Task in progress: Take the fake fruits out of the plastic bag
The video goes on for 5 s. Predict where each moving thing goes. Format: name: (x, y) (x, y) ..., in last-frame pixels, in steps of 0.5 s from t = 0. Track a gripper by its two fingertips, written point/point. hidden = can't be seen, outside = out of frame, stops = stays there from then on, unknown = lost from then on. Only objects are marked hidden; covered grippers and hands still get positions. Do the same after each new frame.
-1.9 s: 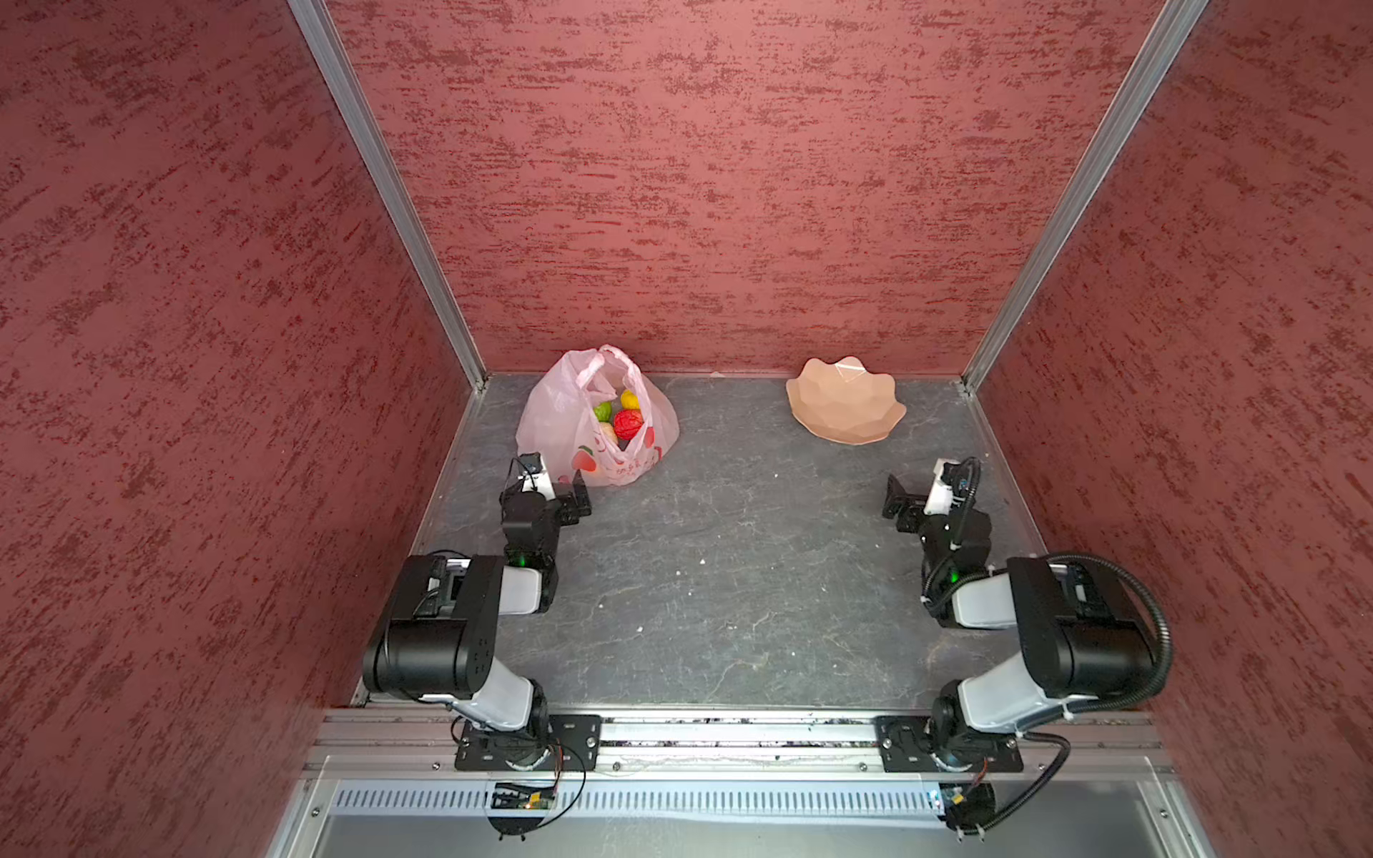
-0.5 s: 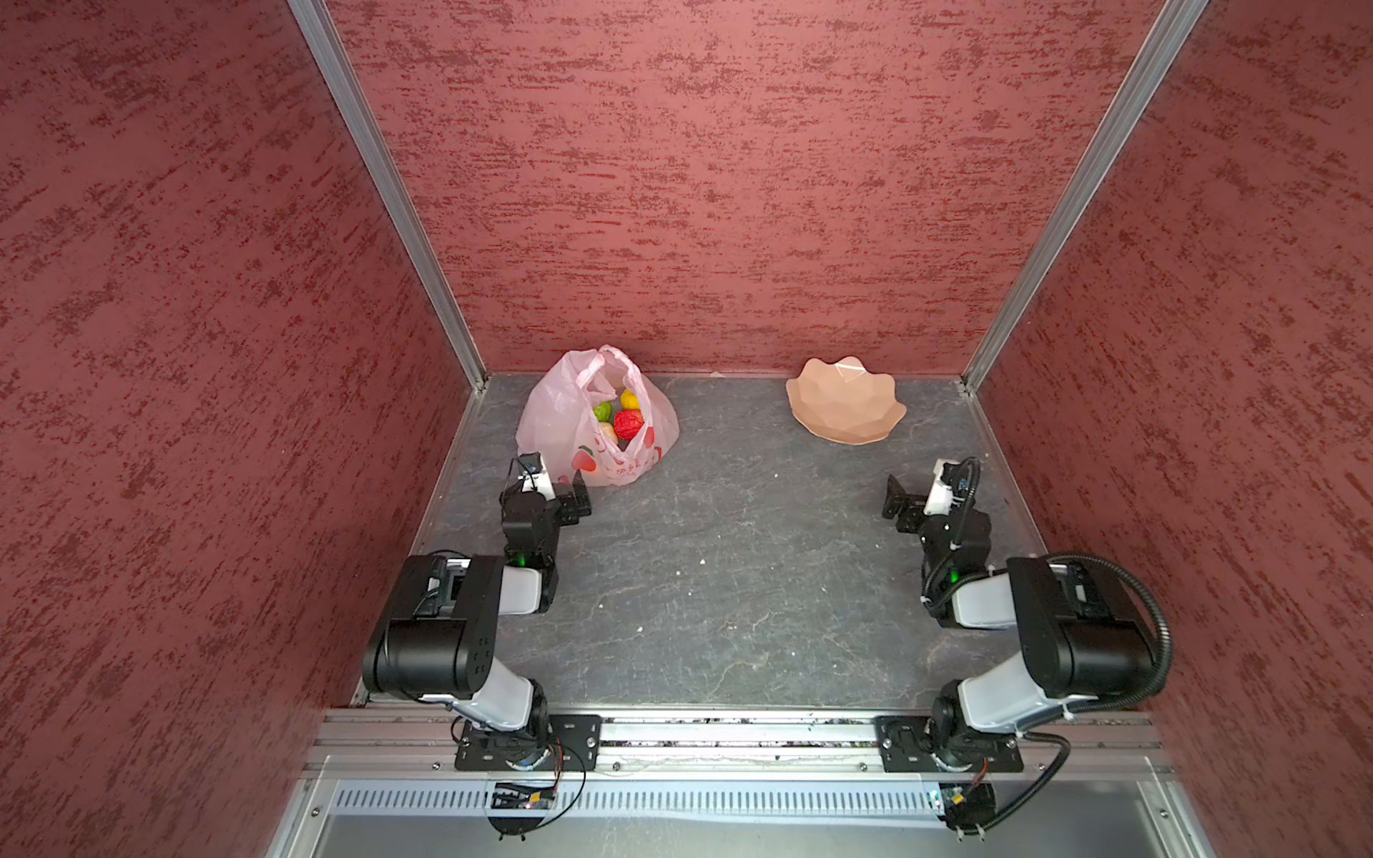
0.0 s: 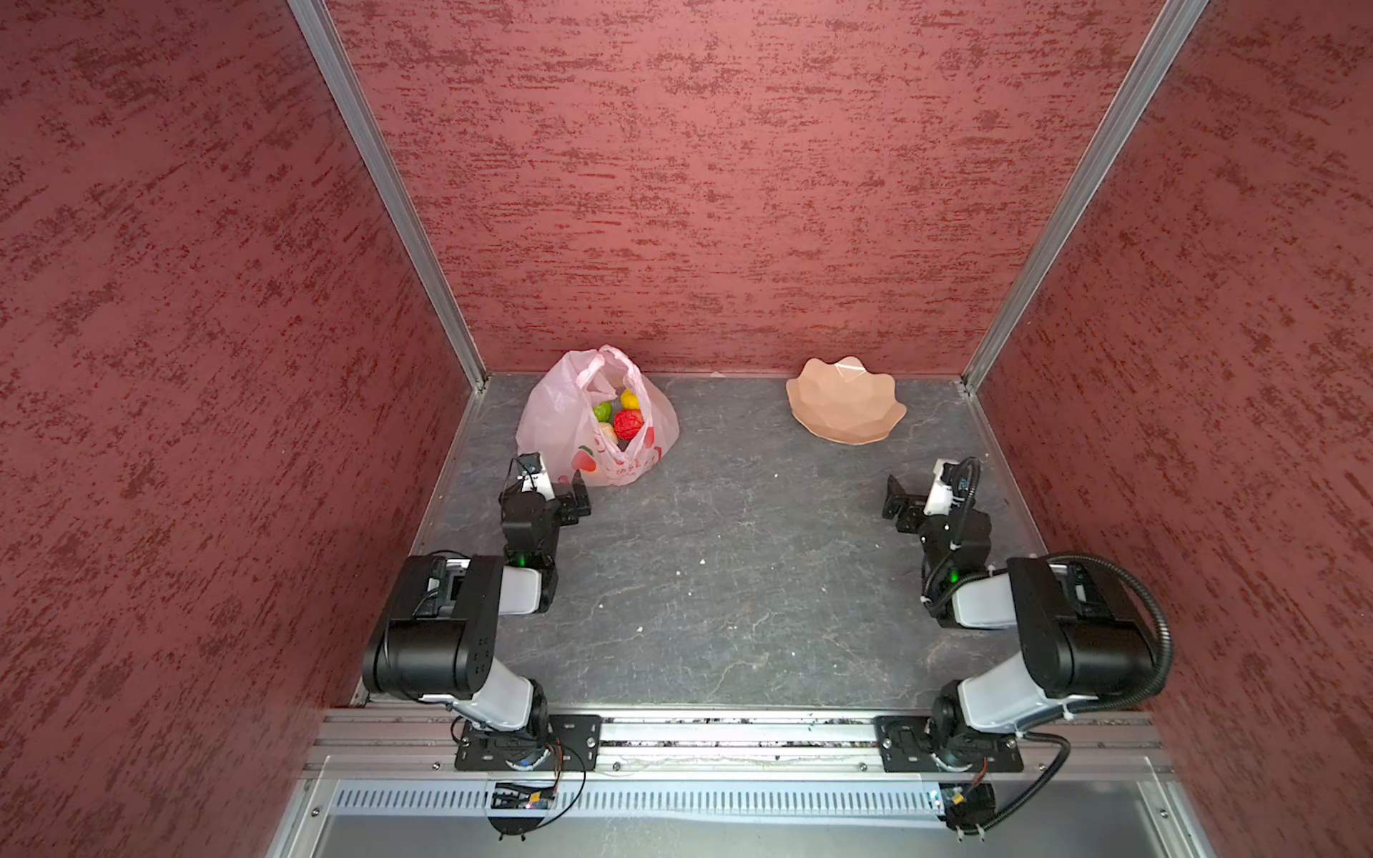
peach scalloped bowl: (845, 401) (845, 401) (845, 401) (845, 401) (845, 401) (845, 401) (840, 401) (832, 409) (829, 445) (832, 503) (832, 549)
robot's left gripper: (526, 478)/(577, 472) (482, 470)/(531, 444) (504, 489)/(550, 461) (523, 488)/(574, 465) (525, 482)/(578, 460) (523, 485)/(577, 463) (520, 486)/(574, 463) (512, 488)/(567, 464) (522, 486)/(575, 463) (534, 476)/(586, 456) (531, 472)/(583, 453)
robot's right gripper: (892, 477)/(943, 483) (928, 432)/(979, 453) (916, 406)/(956, 436) (881, 405)/(906, 428) (876, 420)/(895, 440) (872, 427)/(883, 440) (874, 428)/(878, 433) (871, 428)/(872, 429) (868, 461)/(869, 462) (875, 535)/(876, 537) (877, 582)/(878, 583)

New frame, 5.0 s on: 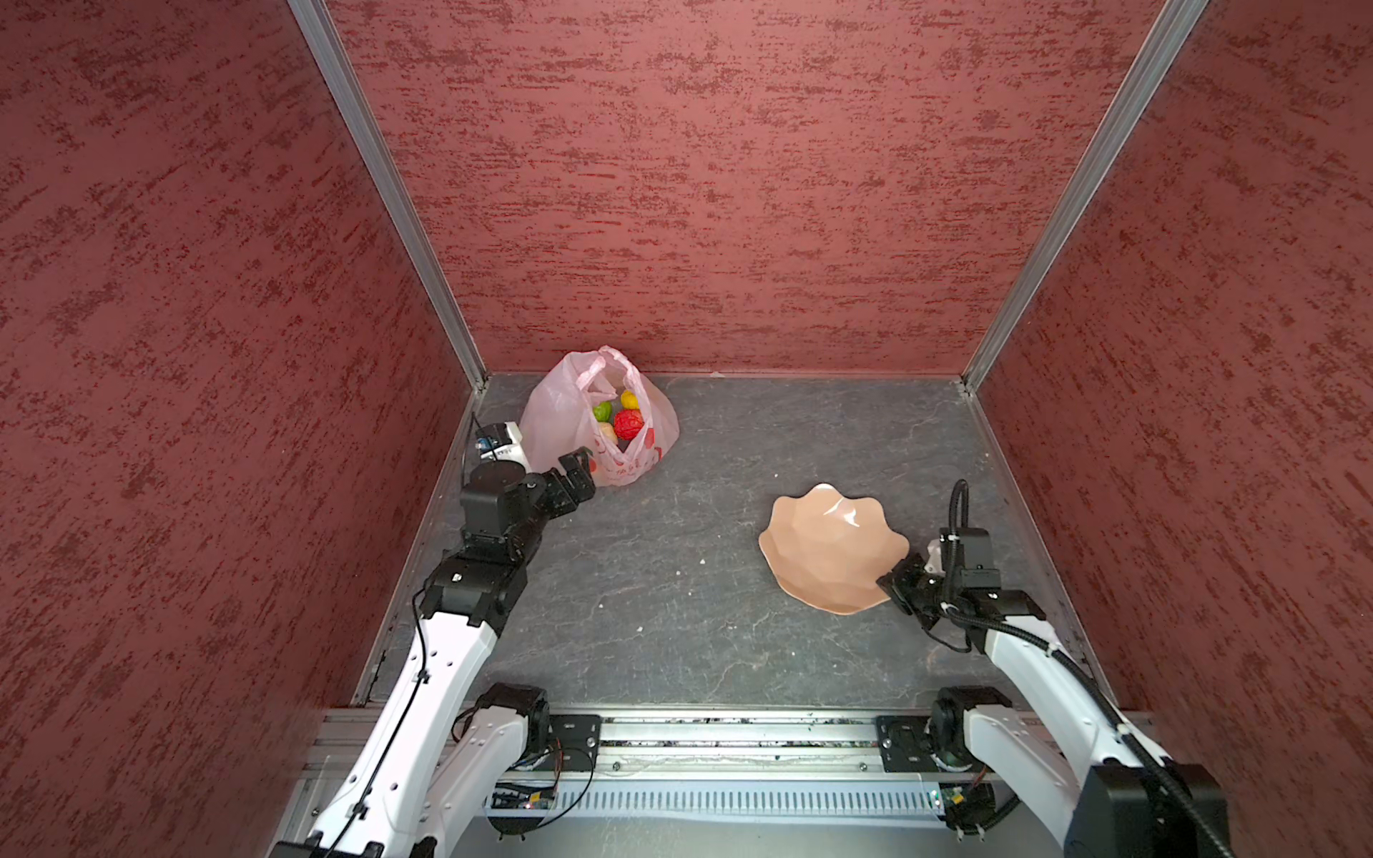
pink plastic bag: (596, 420) (596, 420) (596, 420) (597, 420) (601, 420) (605, 420) (603, 419) (603, 418) (604, 430) (609, 453) (619, 484)
red fake fruit: (626, 425) (626, 425) (626, 425) (626, 425) (626, 425) (626, 425) (626, 425) (629, 428) (629, 438) (636, 456) (653, 480)
yellow fake banana: hidden hidden hidden hidden hidden hidden hidden (610, 458) (613, 468) (623, 486) (638, 509)
round yellow fake fruit: (629, 401) (629, 401) (629, 401) (629, 401) (629, 401) (629, 401) (632, 399) (633, 400) (634, 410) (644, 428) (662, 450)
round beige fake fruit: (605, 433) (605, 433) (605, 433) (605, 433) (605, 433) (604, 434) (600, 437) (601, 443) (601, 454) (607, 473) (619, 498)
robot's left gripper: (531, 472)/(583, 452) (527, 462)/(581, 443) (516, 436)/(570, 415) (528, 406)/(584, 392) (553, 399)/(592, 394) (563, 414)/(565, 413) (558, 442)/(559, 441) (563, 460)/(564, 460) (554, 465)/(555, 465) (560, 504)/(561, 503) (535, 560)/(584, 536)
robot's right gripper: (877, 581)/(878, 583) (876, 584)/(880, 589) (881, 566)/(901, 592) (914, 510)/(946, 536) (888, 438)/(919, 448) (716, 432)/(748, 427) (640, 420)/(675, 409) (630, 404)/(659, 398) (639, 402)/(642, 401) (665, 458)/(667, 457) (680, 489)/(681, 488)

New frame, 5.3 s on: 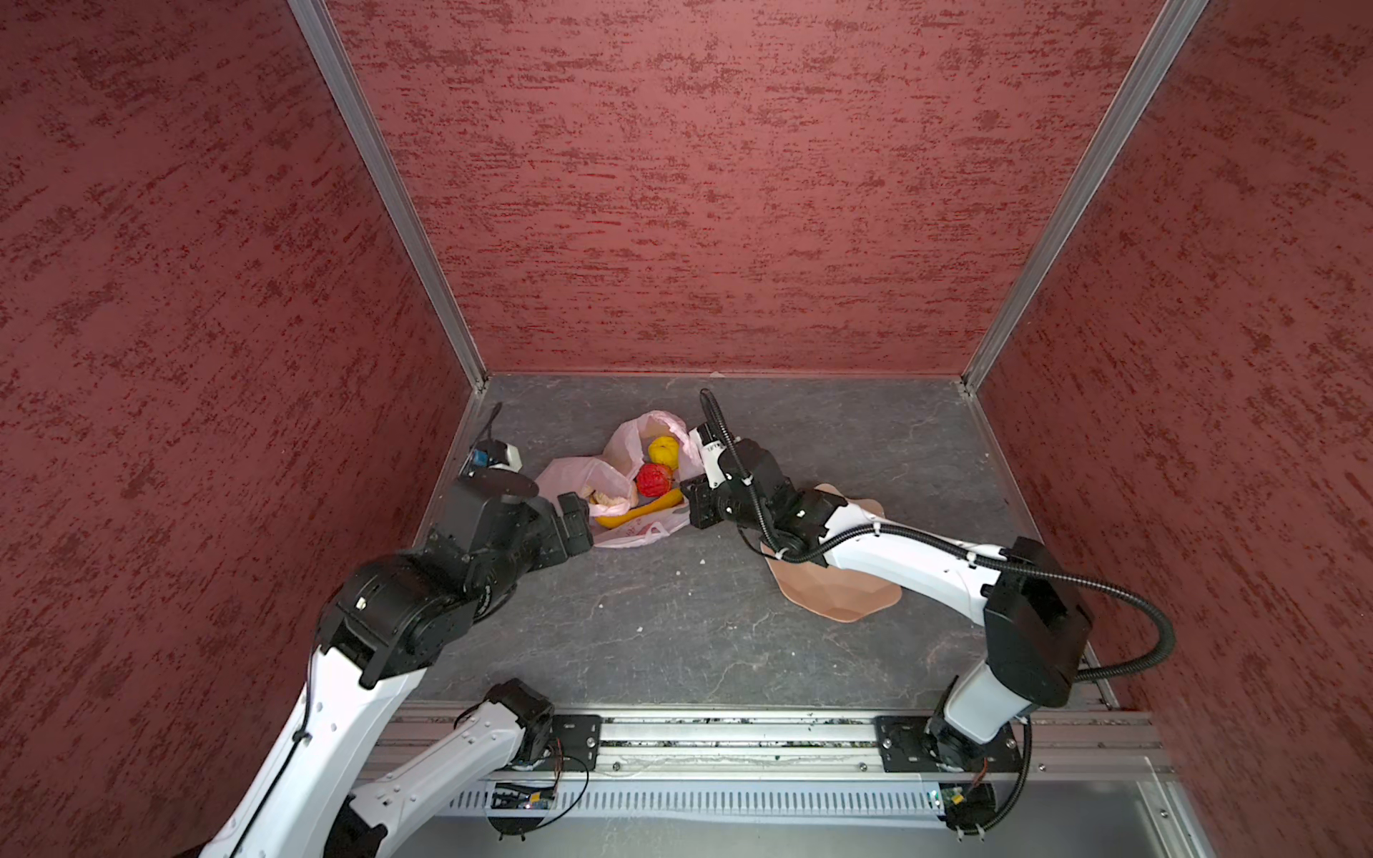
pink plastic bag: (620, 483) (633, 489) (638, 492) (642, 496) (646, 509) (647, 509) (648, 510) (641, 513) stops
robot's left gripper: (520, 523)/(587, 505) (583, 485)/(652, 500) (603, 510)/(657, 534) (612, 509)/(630, 515) (576, 561)/(585, 559) (583, 554)/(591, 552) (587, 533)/(595, 530) (573, 523)/(581, 519) (566, 517)/(573, 513) (548, 538)/(555, 533) (561, 571)/(567, 567)
robot's right gripper: (682, 486)/(683, 486) (688, 489)/(690, 488) (688, 489)/(690, 489) (693, 499)/(694, 499) (711, 539)/(715, 537) (721, 545)/(748, 533) (747, 457)/(757, 452) (630, 460)/(635, 455) (620, 513)/(623, 511) (631, 545)/(635, 543) (658, 590)/(661, 587)

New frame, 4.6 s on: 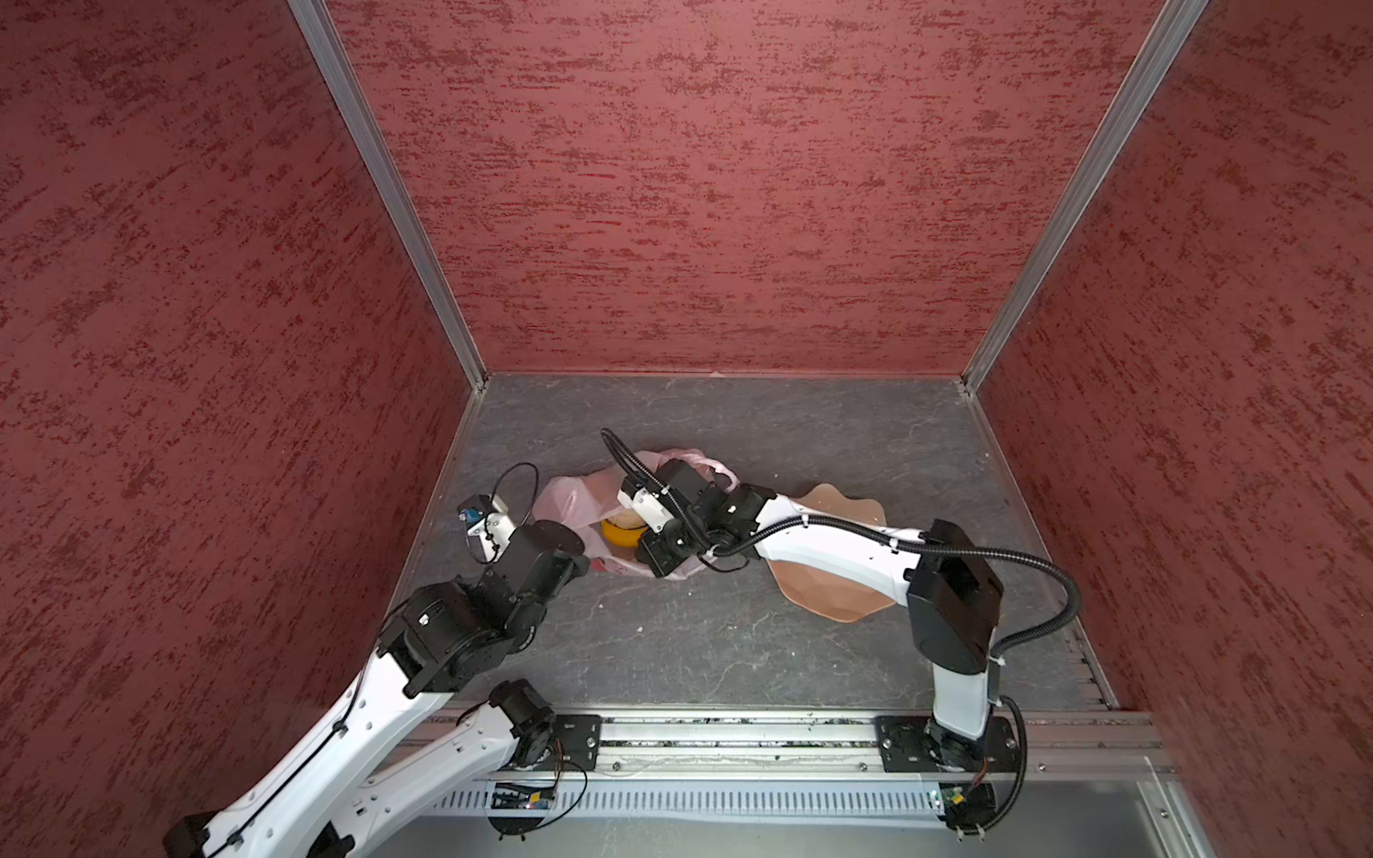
yellow fake banana: (639, 534) (654, 534) stops
robot's left gripper: (546, 545)/(553, 540) (560, 576)/(566, 571) (558, 594)/(563, 589) (585, 599)/(590, 595) (584, 619)/(590, 615) (573, 618)/(578, 614) (573, 619)/(578, 615) (575, 616)/(580, 612) stops
robot's right gripper: (637, 557)/(641, 555) (658, 585)/(662, 581) (671, 523)/(683, 518) (688, 549)/(698, 545) (685, 533)/(702, 526) (654, 506)/(687, 493) (649, 490)/(687, 481) (653, 490)/(691, 483) (653, 492)/(687, 487) stops

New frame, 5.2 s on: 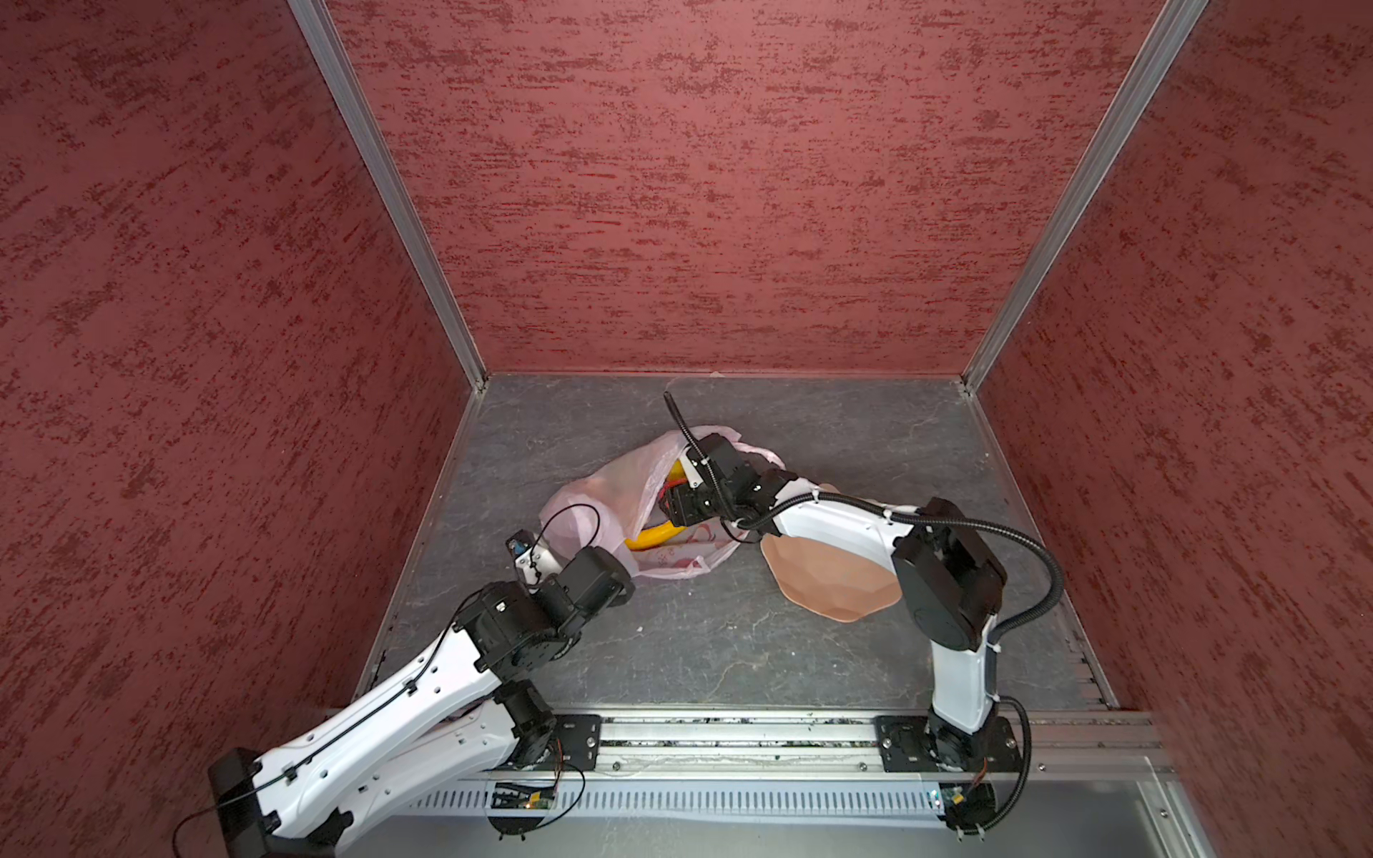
red fake fruit: (676, 491) (680, 515) (684, 528) (685, 536) (688, 538) (694, 546) (699, 553) (686, 543) (684, 521) (676, 506) (688, 524)
yellow fake banana: (661, 532) (669, 538) (669, 542) (659, 547) (651, 547) (646, 550) (646, 552) (663, 556) (687, 547) (693, 538) hidden
round yellow fake fruit: (678, 474) (678, 480) (680, 485) hidden hidden hidden hidden (674, 495) (680, 502) hidden (678, 509)
robot's left gripper: (578, 590)/(583, 586) (587, 562)/(592, 558) (579, 554)/(584, 550) (567, 549)/(572, 546) (560, 540)/(566, 537) (568, 521)/(574, 519) (561, 512)/(568, 510) (586, 510)/(593, 508) (609, 514)/(615, 513) (627, 535)/(633, 533) (627, 519)/(632, 517)
robot's right gripper: (661, 505)/(690, 495) (668, 525)/(695, 511) (674, 541)/(700, 526) (672, 551)/(697, 536) (673, 547)/(700, 533) (682, 555)/(709, 541) (692, 565)/(717, 547) (678, 557)/(701, 538) (675, 532)/(702, 519) (662, 513)/(691, 506) (674, 542)/(701, 535)

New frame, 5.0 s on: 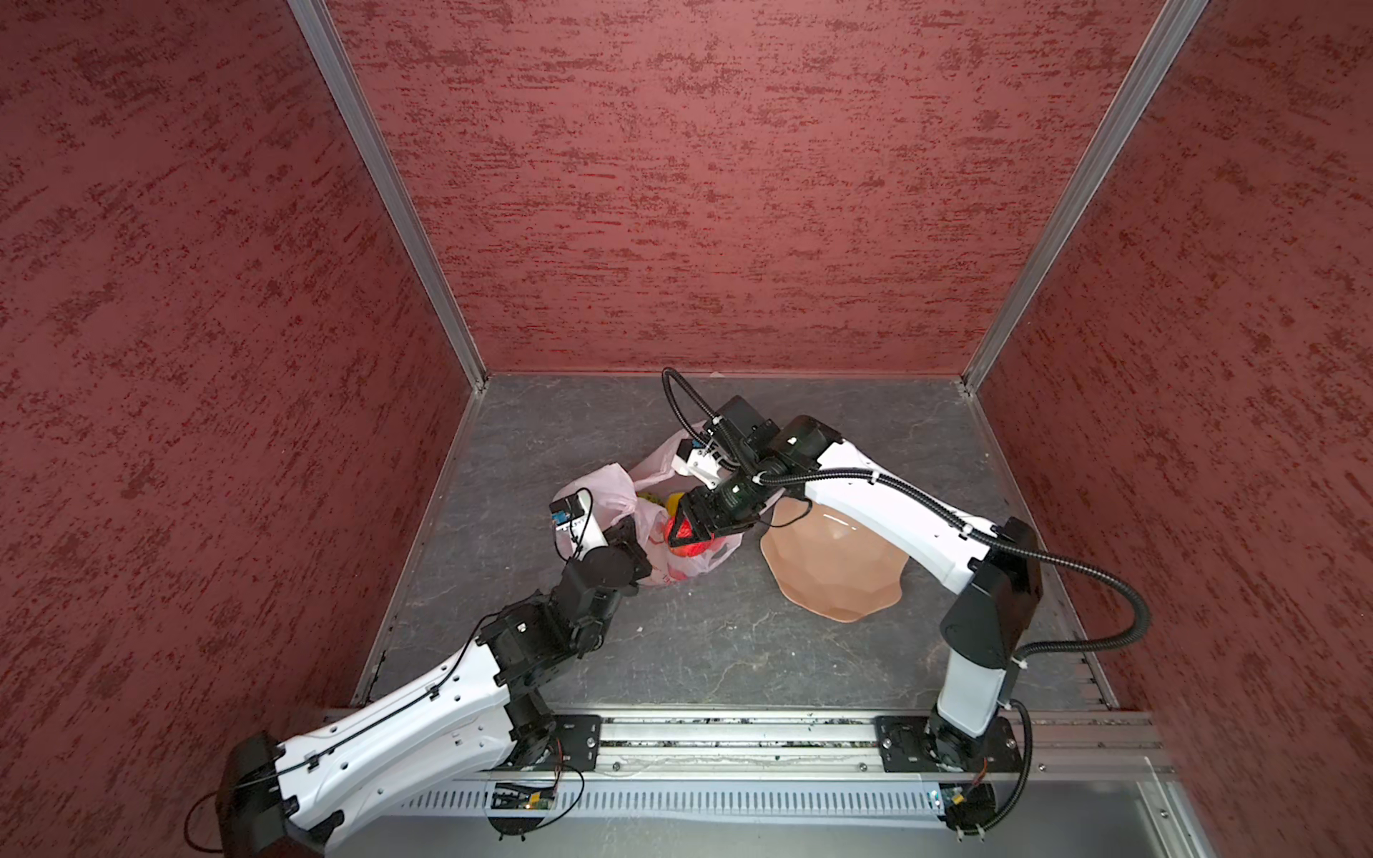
pink plastic bag: (665, 508) (689, 511) (684, 511) (681, 512) (677, 513) (676, 513) (672, 511) (668, 520) (664, 525) (660, 538) (659, 549)
red fake fruit: (686, 532) (712, 420) (804, 433) hidden hidden hidden (847, 558) (828, 556) (822, 556) hidden hidden
yellow fake banana: hidden (693, 541) (691, 545) (687, 547) (685, 547) (684, 547) (672, 555) (668, 561) (659, 567) stops
robot's left gripper: (627, 521)/(632, 519) (621, 515)/(627, 513) (608, 516)/(614, 514) (594, 512)/(601, 510) (588, 513)/(595, 511) (579, 513)/(586, 510) (562, 518)/(570, 515) (570, 562)/(578, 560) (562, 584)/(569, 581) (537, 599)/(543, 595) (532, 613)/(538, 608)
robot's right gripper: (673, 542)/(700, 535) (703, 428)/(731, 420) (792, 440)/(824, 437) (817, 524)/(850, 522) (809, 540)/(841, 540) (808, 543)/(840, 544) (808, 515)/(849, 514) (788, 428)/(812, 419) (648, 526)/(663, 510) (660, 590)/(671, 576) (669, 611)/(681, 594)

